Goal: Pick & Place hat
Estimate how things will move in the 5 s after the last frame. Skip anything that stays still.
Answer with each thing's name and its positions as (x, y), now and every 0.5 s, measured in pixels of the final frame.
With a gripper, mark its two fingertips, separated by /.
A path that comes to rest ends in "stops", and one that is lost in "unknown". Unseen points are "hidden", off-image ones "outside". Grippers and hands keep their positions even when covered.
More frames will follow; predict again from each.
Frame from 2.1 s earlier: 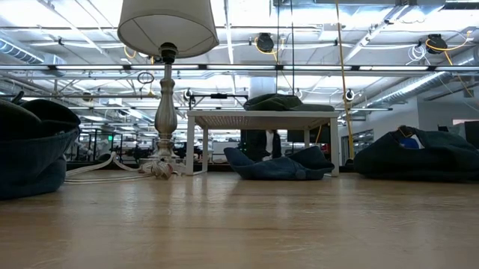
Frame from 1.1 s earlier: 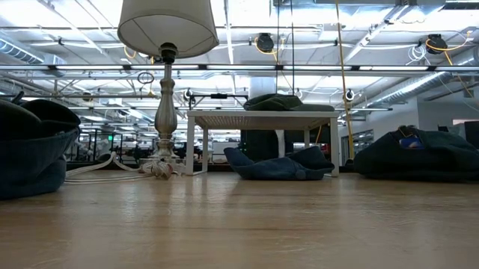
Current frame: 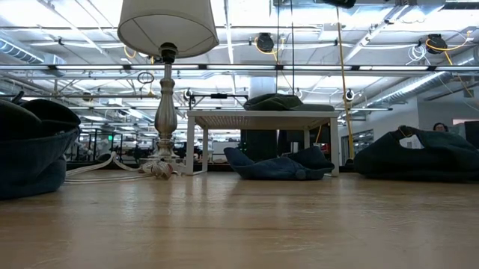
dark green cap: hidden hidden hidden hidden hidden hidden hidden hidden hidden (367, 1) (295, 0)

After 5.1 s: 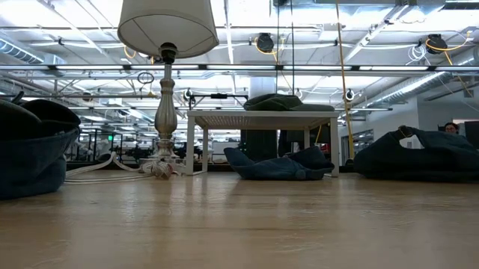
dark green cap: (281, 0) (300, 6) (320, 11) (335, 38) (326, 54) (321, 60) (307, 63) (301, 63) (298, 64) (294, 64) (291, 73)
robot's right gripper: outside outside outside (324, 8)/(325, 8) (320, 20)/(321, 20) (308, 28)/(309, 28) (300, 28)/(301, 28) (284, 29)/(286, 29) (272, 42)/(274, 43) (267, 41)/(268, 42) (273, 57)/(274, 58)

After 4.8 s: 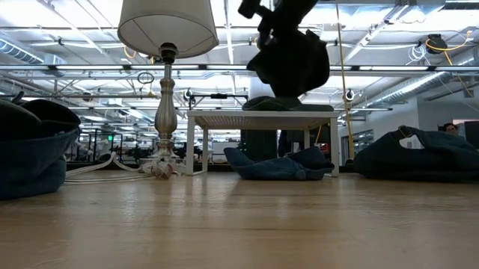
dark green cap: (290, 64) (289, 82) (283, 80) (290, 70) (298, 69) (303, 68) (296, 71) (286, 80) (279, 89) (275, 93) (270, 98)
dark green cap: (283, 105) (281, 105) (280, 105) (280, 105) (280, 105) (280, 105) (280, 105) (279, 106) (277, 106) (275, 106) (273, 106)
robot's right gripper: (263, 48)/(264, 49) (267, 62)/(268, 63) (268, 47)/(269, 48) (286, 32)/(288, 33) (295, 29)/(296, 29) (291, 36)/(292, 36) (280, 36)/(281, 36) (270, 50)/(271, 51) (235, 89)/(238, 91) (232, 94)/(235, 97) (229, 93)/(238, 100)

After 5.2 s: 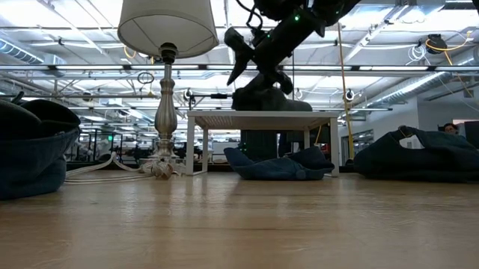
dark green cap: (268, 99) (268, 99) (268, 99) (268, 99) (268, 99) (268, 99) (267, 100) (267, 101) (266, 102) (272, 95) (278, 96)
robot's right gripper: (228, 82)/(239, 91) (249, 46)/(260, 58) (289, 70)/(298, 79) (309, 85)/(320, 100) (311, 91)/(319, 114) (301, 93)/(308, 116) (299, 94)/(307, 118) (293, 99)/(299, 119) (294, 103)/(295, 105) (301, 72)/(301, 73) (306, 92)/(307, 98)

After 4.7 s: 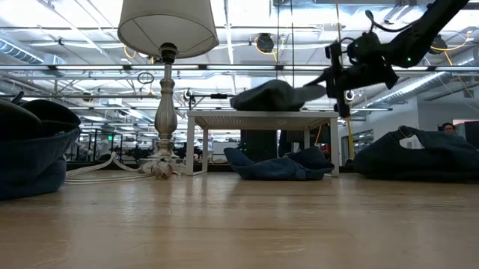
dark green cap: (275, 95) (280, 97) (280, 97) (281, 97) (281, 97) (281, 97) (280, 97) (277, 94) (273, 82) stops
robot's right gripper: (304, 87)/(304, 89) (307, 92)/(309, 104) (306, 92)/(310, 109) (320, 94)/(325, 109) (336, 80)/(342, 95) (329, 89)/(335, 103) (319, 88)/(323, 102) (320, 92)/(322, 97) (318, 64)/(318, 65) (314, 59)/(314, 59) (309, 68)/(309, 68)

